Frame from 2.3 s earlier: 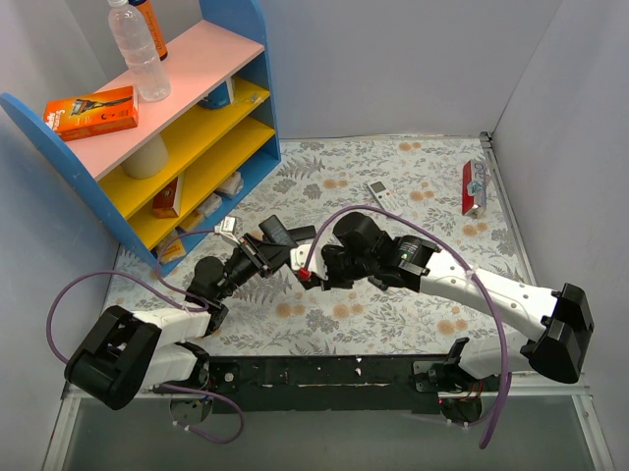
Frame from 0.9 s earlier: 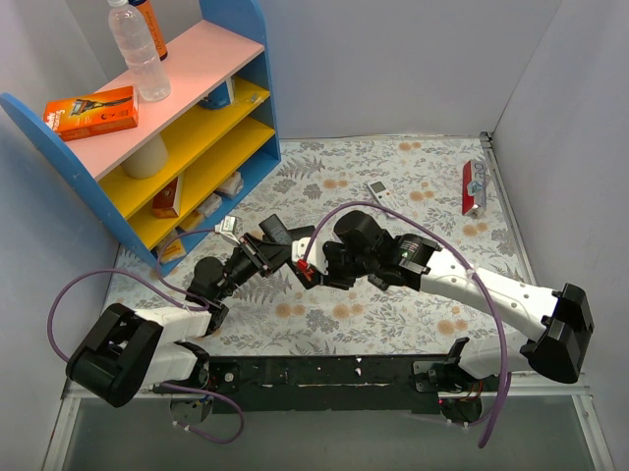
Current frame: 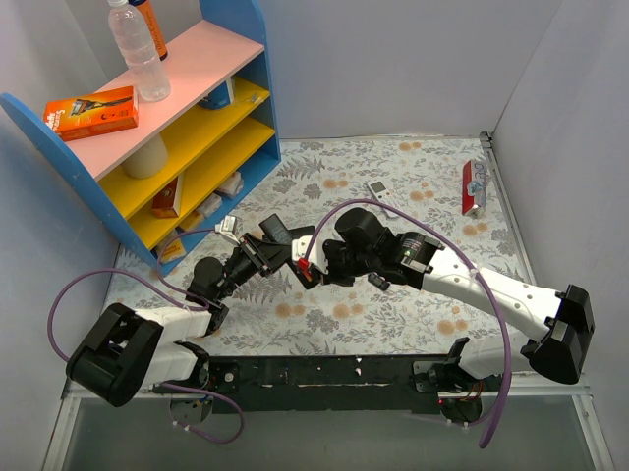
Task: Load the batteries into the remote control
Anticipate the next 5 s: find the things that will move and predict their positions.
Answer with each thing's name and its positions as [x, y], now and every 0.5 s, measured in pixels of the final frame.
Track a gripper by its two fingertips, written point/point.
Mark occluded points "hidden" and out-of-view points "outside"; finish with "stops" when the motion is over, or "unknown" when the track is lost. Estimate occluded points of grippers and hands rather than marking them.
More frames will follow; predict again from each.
black remote control: [290, 252] [289, 252] [288, 250] [286, 250] [286, 254] [288, 260] [286, 261] stops
robot's left gripper: [298, 247]/[298, 245] [298, 247]/[299, 246] [297, 246]/[297, 245] [295, 245]/[296, 243] [295, 249]/[296, 247] [296, 256]/[297, 254] stops
robot's right gripper: [315, 280]/[315, 274] [314, 279]/[314, 275] [314, 274]/[314, 274] [312, 273]/[312, 273] [309, 276]/[309, 276] [301, 276]/[303, 271] [343, 271]/[351, 260] [365, 280]/[374, 272] [365, 279]/[371, 273] [368, 276]/[368, 276] [344, 254]/[344, 254]

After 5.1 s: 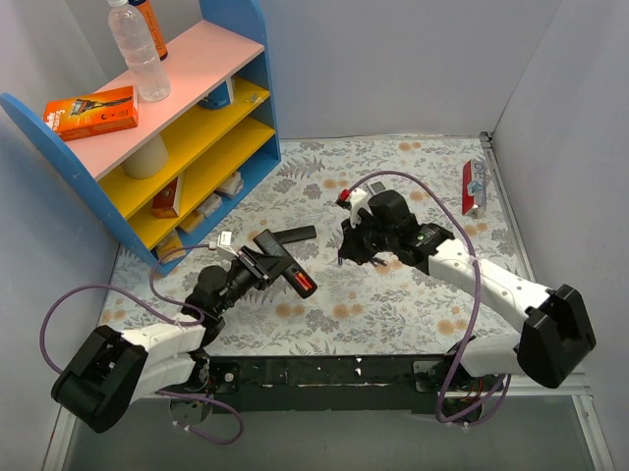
black remote control: [285, 264] [276, 259] [274, 259] [275, 260] [275, 261] [274, 261] [274, 261] [268, 257] [260, 252] stops
small black battery cover: hidden hidden [325, 286] [334, 304] [338, 304] [338, 304] [339, 305] [339, 305] [337, 305] [334, 311] [330, 317]
red-orange battery: [304, 281] [297, 276] [295, 276] [295, 277] [295, 278] [295, 278] [294, 279] [289, 275] [284, 270] stops
robot's left gripper: [291, 259]/[292, 257] [281, 253]/[282, 251] [280, 255]/[281, 253] [280, 255]/[282, 253] [280, 255]/[282, 253] [280, 256]/[282, 255] [279, 256]/[281, 255] [277, 256]/[278, 254] [264, 246]/[266, 245] stops
robot's right gripper: [340, 252]/[340, 252] [321, 273]/[321, 273] [323, 283]/[323, 283] [331, 300]/[332, 301] [329, 281]/[333, 273] [342, 292]/[351, 285] [337, 304]/[347, 295] [336, 305]/[346, 290] [327, 298]/[336, 281] [340, 323]/[344, 303] [349, 321]/[350, 303]

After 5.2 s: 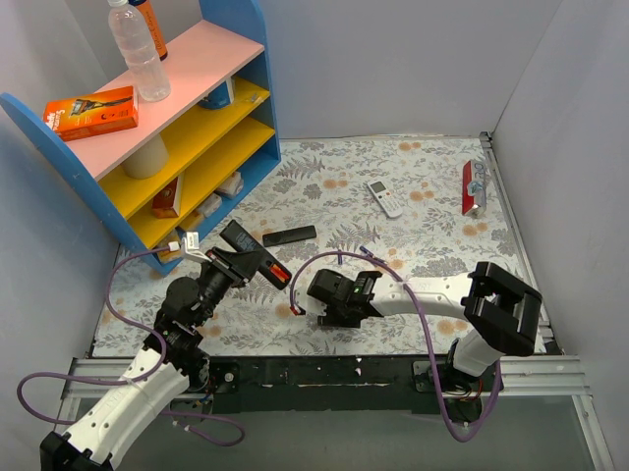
small black battery cover: [328, 320] [326, 319] [329, 316] [338, 285] [344, 291] [356, 292] [354, 300] stops
robot's right gripper: [348, 319]/[348, 303] [345, 314]/[345, 300] [342, 304]/[342, 304] [337, 290]/[337, 290] [345, 296]/[345, 296] [361, 294]/[361, 294] [371, 296]/[373, 296] [372, 289]/[382, 286] [362, 293]/[376, 286] [350, 299]/[363, 291] [350, 293]/[352, 291]

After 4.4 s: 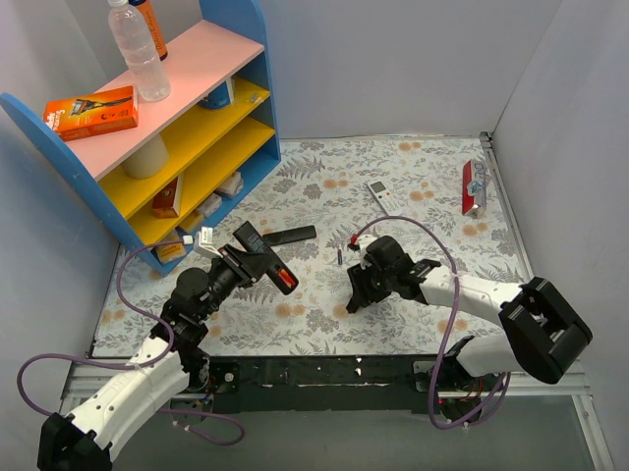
small black battery cover: [355, 303] [351, 300] [351, 296] hidden hidden hidden hidden hidden hidden [333, 306] [332, 306]
robot's right gripper: [353, 300]/[367, 292] [349, 294]/[352, 292] [346, 287]/[351, 282] [339, 291]/[348, 279] [339, 299]/[345, 289] [340, 291]/[340, 290] [319, 279]/[319, 278] [312, 274]/[312, 274] [319, 283]/[319, 283] [337, 294]/[348, 283] [335, 311]/[349, 301]

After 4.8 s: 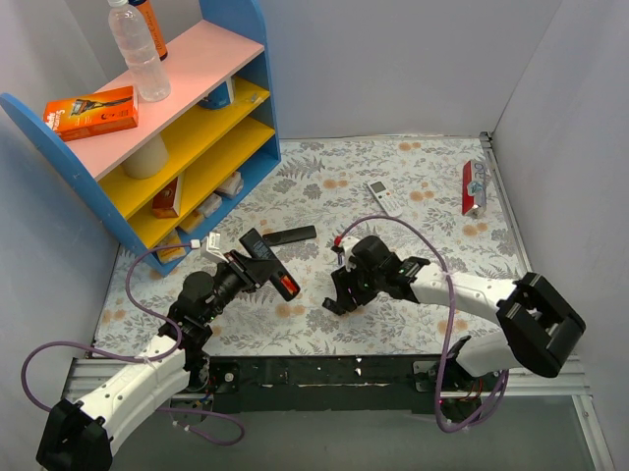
black remote control: [269, 265] [269, 266] [273, 271] [280, 280] [286, 289] stops
small black battery cover: [334, 306] [329, 307] [330, 303] [335, 297] [340, 291] [335, 283] [329, 278] [322, 280] [320, 279] [318, 275] [314, 266]
red-orange battery: [289, 285] [288, 285] [291, 290] [296, 297] [300, 303] stops
robot's left gripper: [276, 261]/[278, 260] [275, 261]/[277, 260] [276, 264]/[279, 263] [284, 277]/[287, 274] [284, 288]/[298, 273] [271, 287]/[286, 268] [292, 270]/[305, 264] [317, 276]/[320, 274] [320, 283]/[323, 281] [319, 282]/[322, 282] [310, 271]/[315, 271]
robot's right gripper: [337, 305]/[351, 295] [332, 310]/[342, 300] [338, 302]/[338, 302] [352, 294]/[352, 294] [353, 289]/[353, 289] [349, 279]/[349, 279] [337, 269]/[337, 269] [330, 269]/[330, 269] [328, 268]/[328, 268] [327, 268]/[328, 264] [319, 261]/[342, 243]

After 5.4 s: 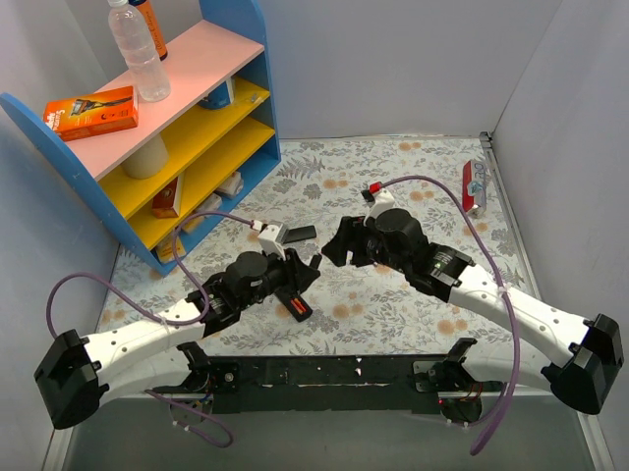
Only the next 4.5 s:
small black battery cover: [313, 264] [313, 264] [311, 262] [310, 260] [309, 270] [304, 290] [301, 307] [307, 318] [309, 309] [311, 301]
robot's left gripper: [311, 269]/[318, 271] [308, 268]/[317, 271] [306, 264]/[315, 266] [303, 265]/[315, 267] [276, 258]/[301, 260] [249, 242]/[276, 248] [231, 241]/[264, 244] [239, 244]/[270, 247] [290, 278]/[304, 280] [306, 284]/[312, 285]
robot's right gripper: [323, 249]/[344, 245] [312, 258]/[331, 259] [306, 253]/[316, 254] [307, 257]/[307, 257] [310, 264]/[310, 264] [301, 289]/[301, 289] [298, 306]/[298, 306] [302, 313]/[302, 313] [304, 298]/[304, 298] [306, 295]/[306, 295]

